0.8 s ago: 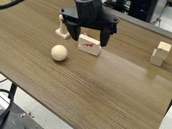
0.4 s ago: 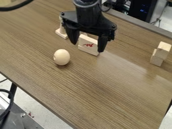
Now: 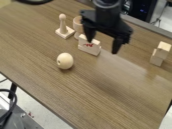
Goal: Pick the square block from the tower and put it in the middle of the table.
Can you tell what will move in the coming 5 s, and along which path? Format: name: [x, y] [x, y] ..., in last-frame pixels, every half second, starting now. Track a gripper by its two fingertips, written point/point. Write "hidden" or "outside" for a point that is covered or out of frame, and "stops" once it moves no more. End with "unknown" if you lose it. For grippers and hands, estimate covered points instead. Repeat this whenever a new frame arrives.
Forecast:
wooden cube block: [163, 50] [163, 50] [163, 50] [163, 50] [163, 50] [163, 50] [162, 50] [158, 47] [138, 47] [124, 50] [114, 55]
wooden ball with hole: [65, 61] [67, 64] [68, 65] [67, 61] [67, 63] [67, 63] [68, 62] [67, 63] stops
black robot gripper: [90, 42]/[114, 54] [117, 40]/[140, 50] [138, 39]/[160, 48] [149, 37]/[170, 46] [152, 39]/[171, 48] [152, 44]/[171, 53] [152, 50]/[169, 57] [150, 49]/[164, 55] [130, 48]/[144, 54] [117, 51]/[130, 58] [107, 57]/[120, 63]

